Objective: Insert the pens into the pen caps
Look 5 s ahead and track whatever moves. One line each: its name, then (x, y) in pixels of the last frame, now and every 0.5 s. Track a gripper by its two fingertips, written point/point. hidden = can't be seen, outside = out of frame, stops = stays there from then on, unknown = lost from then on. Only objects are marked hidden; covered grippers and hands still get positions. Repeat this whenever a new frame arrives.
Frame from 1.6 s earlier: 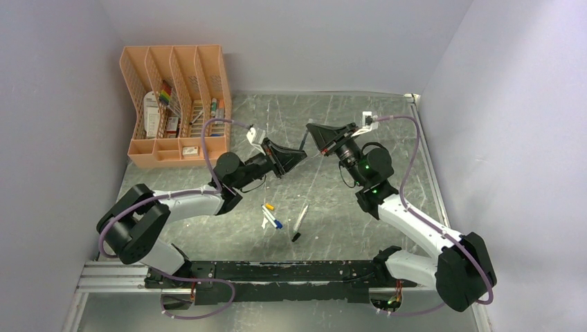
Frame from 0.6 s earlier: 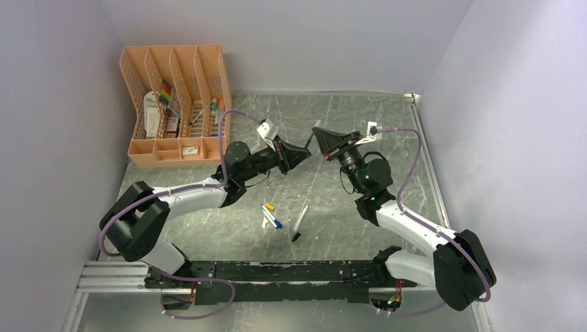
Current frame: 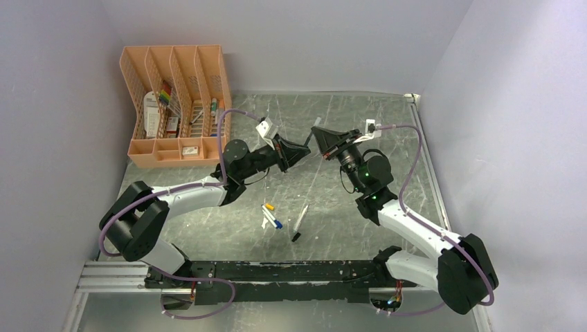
thin dark pen: (309, 138) (310, 138) (312, 138) (313, 138) (313, 138) (313, 138) (313, 138) (313, 138) (316, 140) (319, 143) (320, 146)
robot's left gripper: (309, 148)/(309, 148) (309, 147)/(309, 147) (310, 147)/(310, 147) (311, 148)/(311, 148) (311, 148)/(311, 148) (312, 148)/(312, 148) (312, 149)/(312, 149) (312, 149)/(312, 149) (315, 147)/(315, 147) (317, 155)/(317, 155) (319, 157)/(319, 157)
robot's right gripper: (312, 129)/(314, 129) (312, 127)/(313, 127) (301, 140)/(305, 138) (301, 142)/(314, 139) (301, 134)/(314, 129) (307, 124)/(320, 121) (313, 122)/(324, 120) (317, 121)/(319, 121) (319, 122)/(321, 122) (321, 132)/(323, 132) (322, 134)/(324, 134)

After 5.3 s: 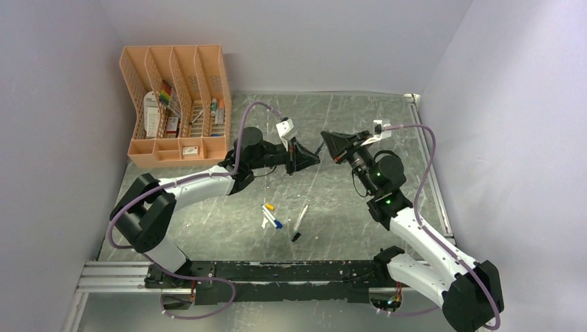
thin dark pen: (320, 147) (321, 141) (293, 131) hidden hidden hidden (270, 161) (270, 161) (270, 161) (270, 161) hidden
clear pen cap: hidden (328, 128) (298, 117) hidden hidden hidden hidden (273, 153) (273, 153) (273, 153) hidden
white marker pen: (301, 218) (301, 218) (301, 218) (301, 218) (301, 218) (301, 218) (301, 218) (299, 218) (297, 215) (303, 195) (302, 183)
robot's left gripper: (319, 158)/(319, 158) (319, 151)/(319, 151) (294, 143)/(294, 143) (273, 153)/(273, 153) (267, 162)/(270, 163) (266, 156)/(272, 157) (268, 142)/(275, 143) (263, 143)/(269, 144) (260, 144)/(266, 145) (265, 144)/(275, 147) (297, 147)/(299, 157)
robot's right gripper: (322, 133)/(324, 133) (313, 145)/(322, 144) (330, 147)/(341, 147) (322, 156)/(334, 155) (319, 160)/(330, 159) (314, 177)/(329, 176) (299, 207)/(314, 205) (299, 213)/(309, 212) (294, 210)/(296, 210) (304, 182)/(305, 182) (314, 151)/(315, 151)

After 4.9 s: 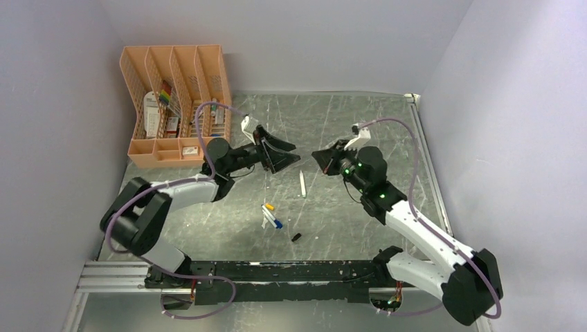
white marker pen: (302, 183) (302, 183) (302, 183) (305, 169) (307, 155) (308, 145) (305, 145) (304, 145) (306, 148) (309, 155) (311, 162)
robot's left gripper: (295, 146)/(299, 156) (290, 141)/(294, 150) (262, 131)/(278, 139) (259, 135)/(275, 142) (277, 142)/(287, 153) (290, 146)/(295, 159) (302, 151)/(304, 160) (307, 153)/(308, 158) (308, 157)/(308, 157) (312, 165)/(312, 165) (313, 169)/(313, 169)
robot's right gripper: (313, 153)/(314, 153) (300, 155)/(315, 154) (297, 180)/(308, 178) (300, 183)/(302, 182) (308, 160)/(310, 160) (309, 143)/(310, 142) (305, 144)/(306, 143) (305, 145)/(306, 144) (306, 146)/(308, 145) stops

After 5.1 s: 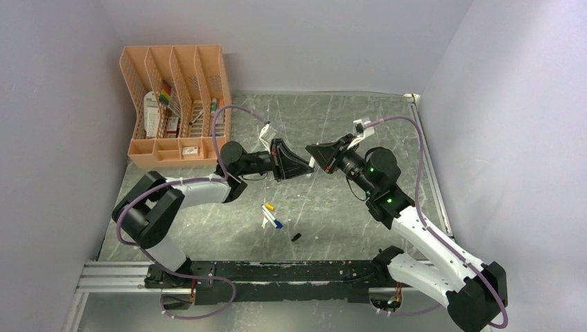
white marker pen: (311, 162) (311, 162) (312, 162) (299, 159) (283, 154) (268, 149) (262, 149) (260, 150) (260, 150) (262, 156) (263, 157)
robot's left gripper: (314, 169)/(314, 169) (318, 160)/(318, 164) (319, 157)/(319, 163) (319, 161)/(319, 161) (290, 151)/(290, 151) (272, 146)/(272, 146) (266, 148)/(266, 148) (263, 145)/(263, 145) (263, 146)/(263, 146) (266, 152)/(266, 152) (267, 154)/(267, 154)
robot's right gripper: (309, 145)/(311, 145) (310, 145)/(311, 144) (309, 146)/(310, 146) (308, 148)/(313, 146) (316, 149)/(325, 147) (284, 198)/(288, 197) (272, 203)/(279, 199) (269, 207)/(276, 202) (273, 202)/(274, 202) (291, 202)/(292, 202) (291, 204)/(299, 202)

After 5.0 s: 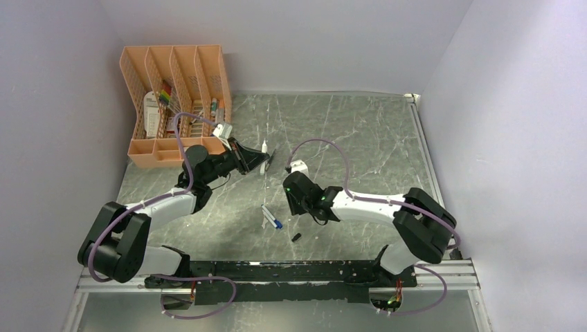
white marker pen: (263, 157) (263, 157) (263, 157) (263, 156) (262, 156) (262, 157) (262, 158) (267, 160) (278, 165) (293, 172) (300, 174)
yellow pen cap: hidden hidden (293, 204) (290, 201) (288, 198) hidden hidden hidden (305, 157) (305, 141) (307, 144)
robot's left gripper: (267, 154)/(267, 154) (267, 154)/(267, 154) (267, 154)/(267, 154) (266, 153)/(266, 153) (266, 153)/(266, 153) (266, 153)/(266, 153) (266, 153)/(266, 153) (269, 159)/(269, 159) (287, 167)/(287, 167) (299, 171)/(299, 171) (307, 174)/(307, 174)
robot's right gripper: (291, 205)/(299, 202) (292, 209)/(293, 209) (296, 206)/(297, 205) (294, 199)/(295, 199) (290, 195)/(297, 193) (286, 199)/(294, 196) (287, 197)/(290, 196) (295, 192)/(296, 192) (307, 144)/(308, 144) stops

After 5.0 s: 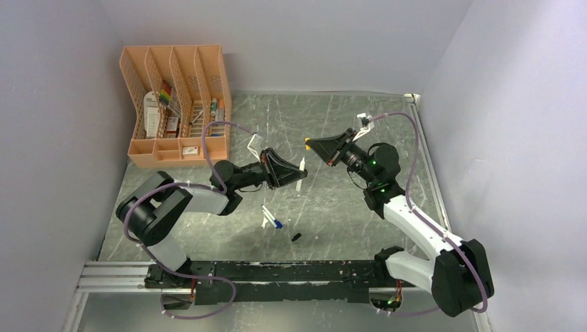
white marker pen: (301, 174) (304, 171) (305, 169) (305, 167) (307, 165) (308, 166) (308, 166) (308, 166) (308, 164) (309, 162) (313, 159)
robot's left gripper: (307, 173)/(307, 173) (311, 169)/(311, 169) (311, 168)/(311, 168) (311, 165)/(311, 165) (313, 164)/(313, 164) (313, 163)/(313, 163) (313, 165)/(313, 165) (313, 165)/(313, 165) (313, 164)/(313, 164) (314, 158)/(314, 158) (319, 155)/(319, 155)

